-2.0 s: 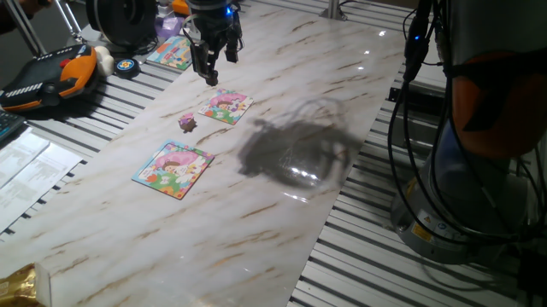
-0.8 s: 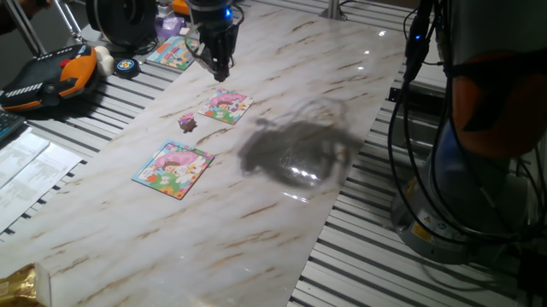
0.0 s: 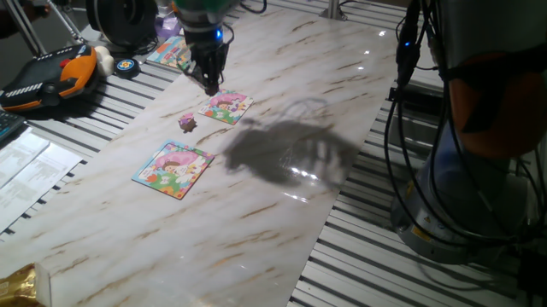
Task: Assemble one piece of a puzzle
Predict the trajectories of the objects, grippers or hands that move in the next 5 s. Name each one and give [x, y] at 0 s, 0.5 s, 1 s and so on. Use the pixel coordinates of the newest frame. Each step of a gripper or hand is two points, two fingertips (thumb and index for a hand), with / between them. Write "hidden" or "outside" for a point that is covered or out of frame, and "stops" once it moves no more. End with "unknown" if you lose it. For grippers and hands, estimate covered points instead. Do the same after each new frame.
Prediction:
robot gripper: [211, 95]/[215, 90] [207, 107]/[211, 102] [205, 113]/[209, 108] [204, 113]/[209, 108] [203, 112]/[208, 107] [203, 112]/[208, 107] [203, 112]/[207, 107] [198, 113]/[204, 106] [190, 114]/[200, 104] [183, 119]/[196, 107] [179, 122]/[194, 106]
human hand: outside [44, 20]/[50, 14] [44, 25]/[51, 19] [46, 24]/[53, 18] [45, 21]/[52, 15] [40, 14]/[46, 7] [38, 12]/[44, 5] [38, 10]/[44, 3] outside outside outside

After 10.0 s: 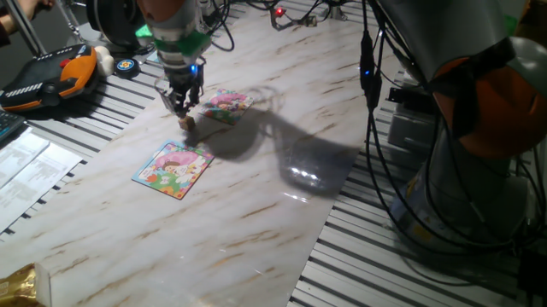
pink puzzle piece: [188, 109] [196, 100] [202, 96] [201, 97] [196, 100] [200, 94] [201, 94] [208, 92] [220, 89] [229, 90] [229, 90]
robot gripper: [182, 116]/[195, 104] [191, 107]/[202, 95] [197, 103]/[208, 91] [197, 104]/[207, 92] [191, 107]/[203, 95] [195, 102]/[205, 89] [196, 101]/[207, 89] [203, 99]/[213, 87] [216, 96]/[225, 84] [225, 96]/[233, 84] [225, 96]/[233, 84]
human hand: outside outside outside outside outside outside outside [41, 13]/[49, 7] [47, 13]/[58, 7] stops

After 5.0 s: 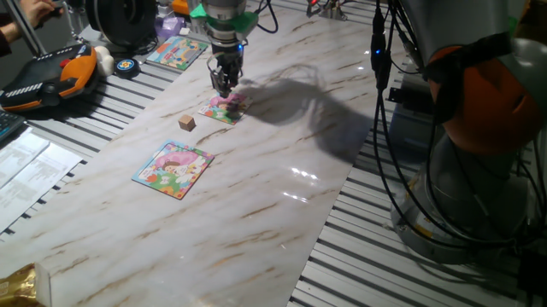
pink puzzle piece: [229, 90] [229, 90] [232, 96] [233, 99] stops
robot gripper: [225, 96]/[233, 84] [225, 96]/[233, 84] [229, 103]/[237, 91] [229, 106]/[237, 94] stops
human hand: [49, 14]/[59, 9] [38, 17]/[45, 11] [39, 22]/[47, 17] [41, 25]/[49, 21] stops

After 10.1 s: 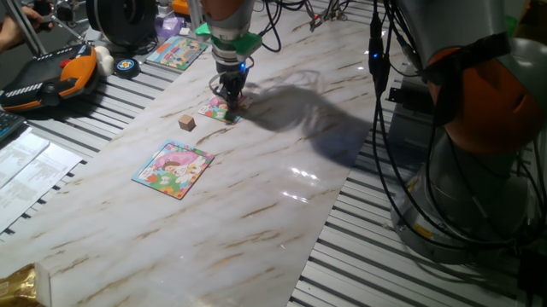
robot gripper: [232, 105]/[235, 101] [232, 105]/[235, 101] [232, 105]/[235, 101] [232, 102]/[235, 98] [233, 101]/[236, 97] [233, 102]/[236, 98] [233, 102]/[236, 97] [232, 101]/[235, 97] [231, 103]/[234, 99] [231, 101]/[233, 96] [231, 90]/[235, 86]
human hand: [42, 27]/[51, 24] [42, 27]/[51, 24] [42, 27]/[51, 24] [41, 26]/[50, 22] [41, 26]/[50, 22] [41, 26]/[50, 22] [41, 26]/[50, 22] [41, 27]/[51, 22] [42, 27]/[51, 23] [39, 23]/[48, 18] [31, 16]/[38, 9]

